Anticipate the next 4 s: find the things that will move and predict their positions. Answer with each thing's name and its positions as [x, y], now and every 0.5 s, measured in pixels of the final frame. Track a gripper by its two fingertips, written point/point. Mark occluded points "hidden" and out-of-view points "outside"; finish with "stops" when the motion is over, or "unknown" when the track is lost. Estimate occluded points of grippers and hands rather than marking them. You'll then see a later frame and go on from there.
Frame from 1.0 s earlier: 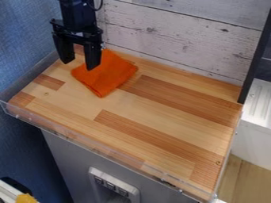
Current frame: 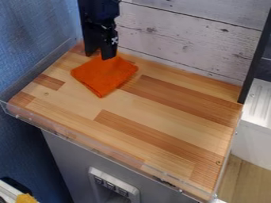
orange folded cloth: [104, 72] [104, 72] [104, 72] [104, 73] [104, 74] [105, 76] [107, 80] [109, 85] [111, 91]
black robot gripper: [92, 53]/[108, 58] [104, 47]/[111, 54] [119, 49]/[116, 58] [122, 60]/[118, 71] [123, 68]/[119, 77] [122, 73]/[120, 79] [121, 78]/[123, 81] [121, 83]/[125, 84] [123, 89]/[127, 90]

